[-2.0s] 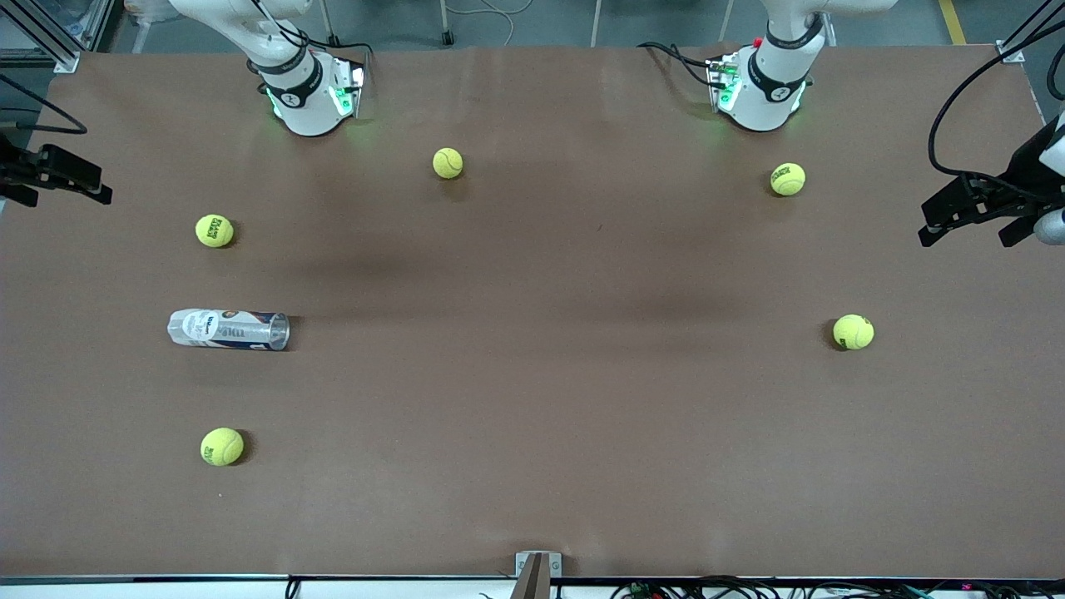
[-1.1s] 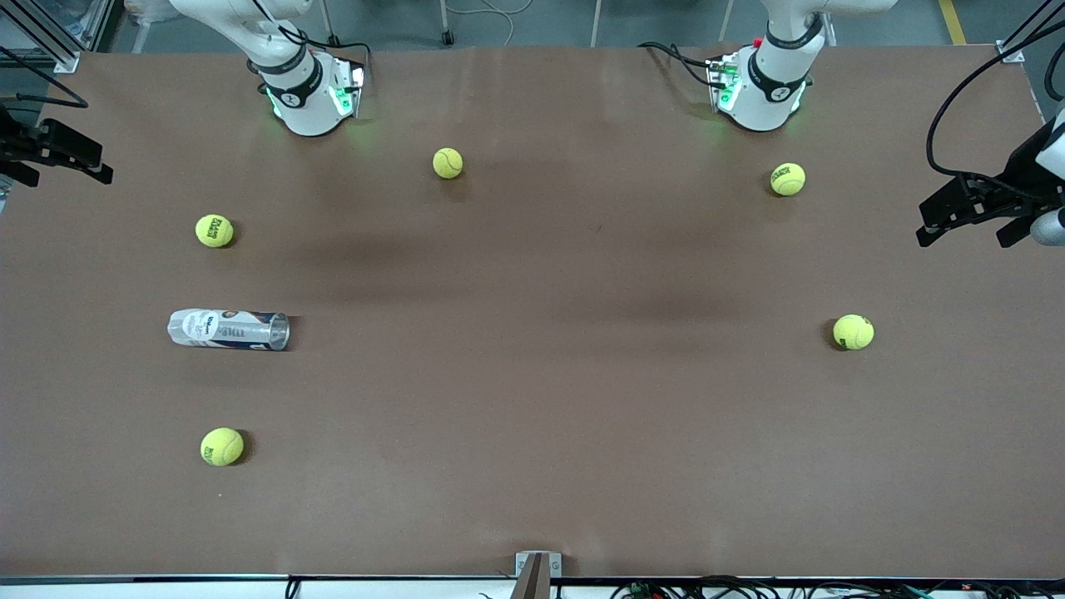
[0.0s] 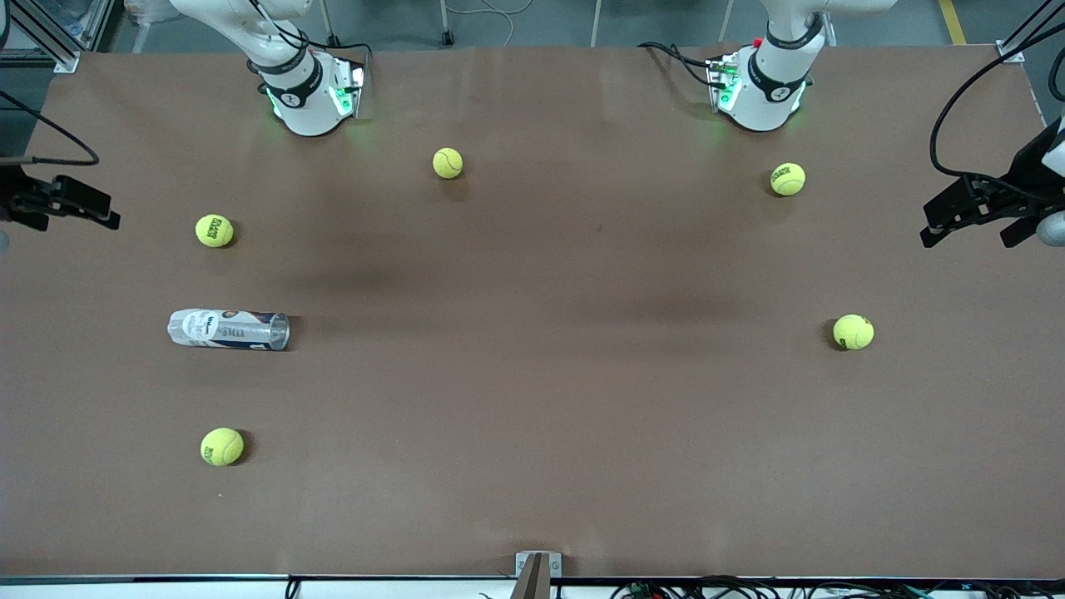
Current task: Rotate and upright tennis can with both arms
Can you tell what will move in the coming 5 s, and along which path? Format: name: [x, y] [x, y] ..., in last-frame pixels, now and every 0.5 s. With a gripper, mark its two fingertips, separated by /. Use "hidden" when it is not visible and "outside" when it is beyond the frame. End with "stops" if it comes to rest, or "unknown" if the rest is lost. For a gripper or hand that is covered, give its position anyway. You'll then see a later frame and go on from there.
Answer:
clear tennis ball can with white and blue label: [230, 329] [230, 329] [230, 329] [230, 329] [230, 329] [230, 329] [231, 329] [255, 320] [308, 309] [398, 306] [490, 305]
robot's right gripper: [50, 226]/[116, 225] [71, 250]/[117, 282] [87, 254]/[113, 303] [158, 280]/[161, 331] [200, 299]/[198, 345] [229, 308]/[227, 350] [237, 312]/[235, 345] [247, 305]/[249, 336] [310, 292]/[317, 325] [403, 283]/[414, 317] [492, 287]/[500, 321]

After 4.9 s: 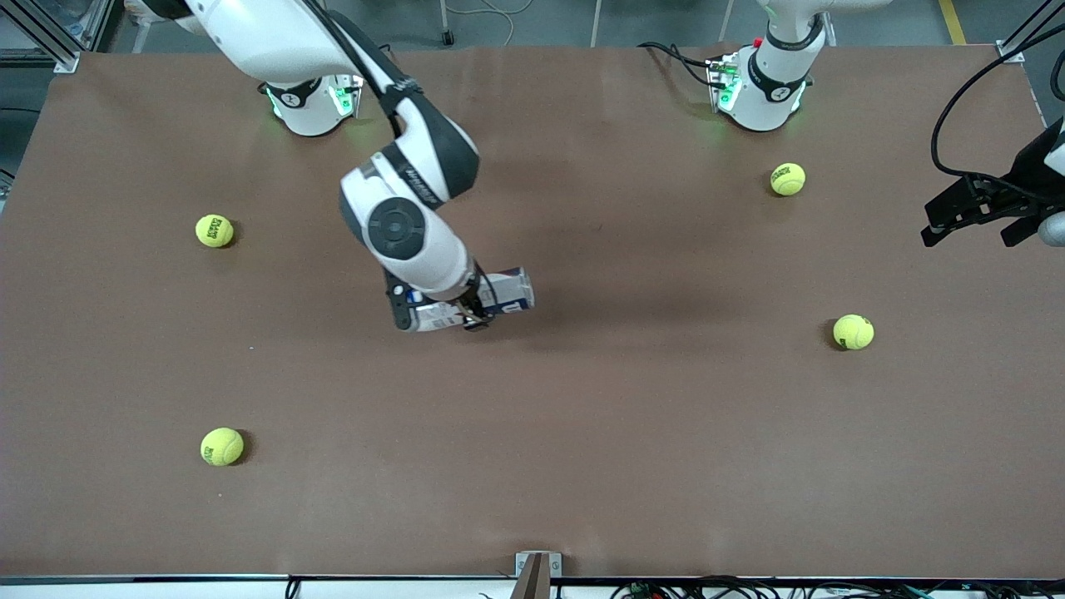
clear tennis ball can with white and blue label: [471, 303] [536, 310] [563, 321] [566, 327] [569, 333] stops
robot's left gripper: [928, 240]/[1002, 240] [928, 240]/[1003, 240] [928, 240]/[1002, 240] [924, 242]/[997, 241] [863, 271]/[928, 274] [740, 281]/[793, 284] [680, 313]/[715, 307] [654, 336]/[675, 328] [636, 336]/[647, 332] [620, 334]/[628, 332] [603, 338]/[608, 339]
robot's right gripper: [471, 282]/[481, 317] [538, 293]/[546, 326] [563, 308]/[572, 337] [572, 319]/[580, 347] [570, 316]/[581, 352] [572, 311]/[583, 348] [576, 300]/[587, 338] [567, 291]/[578, 333] [481, 307]/[502, 353] [317, 320]/[357, 359] [170, 334]/[222, 353]

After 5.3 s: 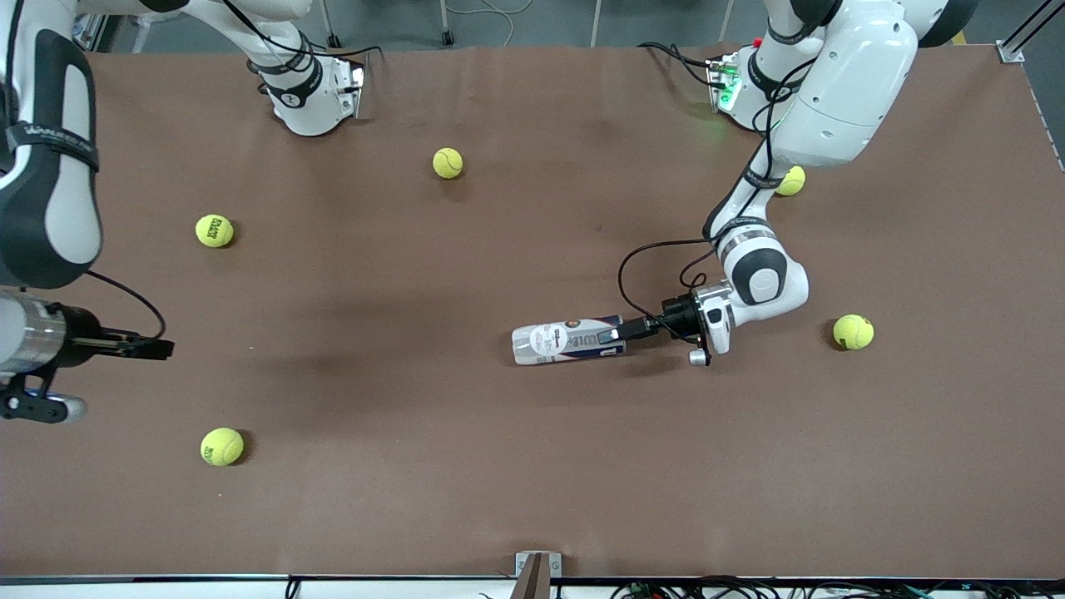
clear tennis ball can with white and blue label: [569, 339] [580, 335] [590, 331] [589, 321] [544, 288] [531, 273] stops
robot's left gripper: [599, 341]/[601, 341] [604, 355]/[604, 355] [626, 357]/[627, 356] [588, 327]/[589, 326] [532, 281]/[533, 280] [507, 267]/[508, 266] [511, 264]/[513, 264] [506, 266]/[519, 262] [490, 266]/[528, 255] [506, 272]/[559, 255] [639, 313]/[700, 295]
robot's right gripper: [112, 337]/[170, 348] [52, 334]/[114, 338] [33, 326]/[100, 328] [51, 309]/[118, 309] [58, 285]/[128, 284] [57, 251]/[126, 251] [42, 218]/[113, 216] [27, 193]/[100, 191] [37, 194]/[109, 190] [40, 195]/[112, 191] [52, 194]/[120, 190]

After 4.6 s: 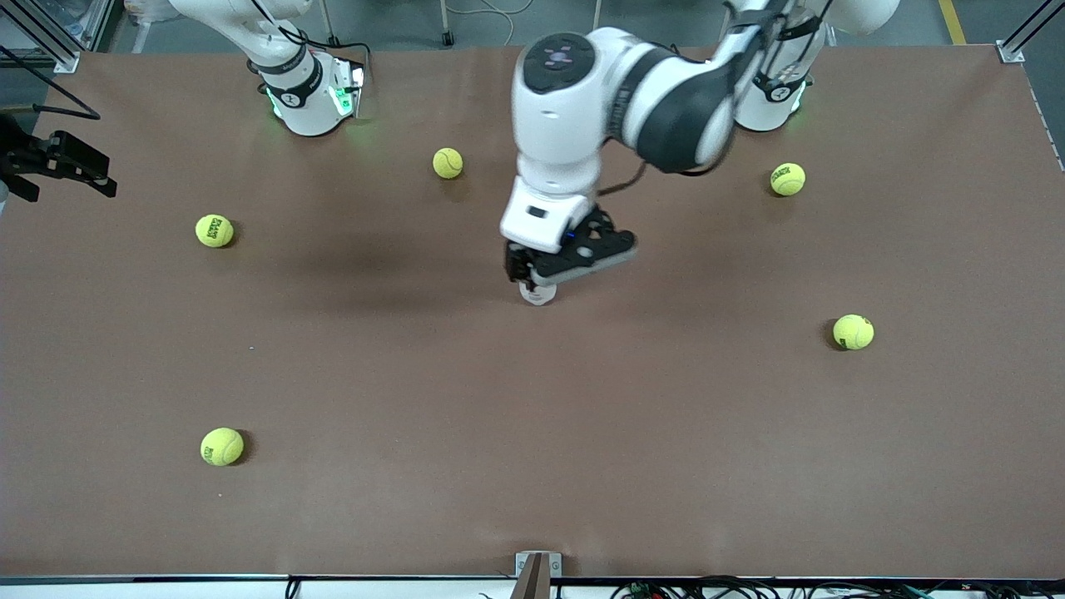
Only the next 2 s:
robot's left gripper: [533, 288]/[588, 270] [685, 319]/[748, 301] [841, 306]/[912, 296] [927, 268]/[1003, 264] [924, 232]/[1000, 229]

